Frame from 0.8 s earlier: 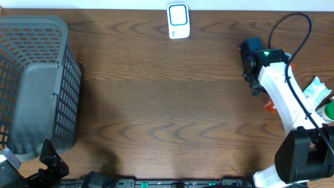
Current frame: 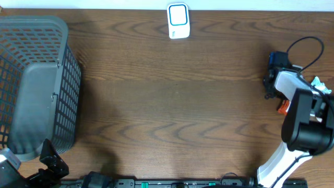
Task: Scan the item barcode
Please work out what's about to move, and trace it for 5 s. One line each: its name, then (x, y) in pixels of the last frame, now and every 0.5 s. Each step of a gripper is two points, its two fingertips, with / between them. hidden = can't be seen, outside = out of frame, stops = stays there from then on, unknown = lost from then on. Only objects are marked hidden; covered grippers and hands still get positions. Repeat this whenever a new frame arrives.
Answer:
red snack bar: (290, 93) (293, 97) stops
robot's left gripper: (8, 160)/(46, 142) (8, 160)/(46, 142) (8, 160)/(46, 142) (8, 160)/(46, 142) (8, 160)/(46, 142) (8, 160)/(46, 142) (8, 160)/(46, 142) (8, 160)/(46, 142) (8, 160)/(46, 142) (8, 160)/(46, 142) (16, 145)/(51, 124)
robot's right gripper: (292, 93)/(292, 93) (284, 89)/(305, 95) (261, 56)/(291, 63) (260, 74)/(296, 78) (282, 113)/(322, 117) (296, 103)/outside (269, 98)/(307, 99) (249, 104)/(278, 105) stops

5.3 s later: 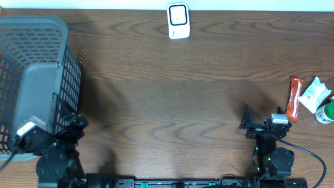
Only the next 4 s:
robot's left gripper: (36, 122)/(62, 102) (32, 117)/(59, 102) (44, 107)/(74, 99) (38, 109)/(69, 101) (59, 104)/(89, 101) (78, 104)/(105, 101) (79, 112)/(103, 104) (84, 110)/(110, 106) (84, 110)/(110, 106)

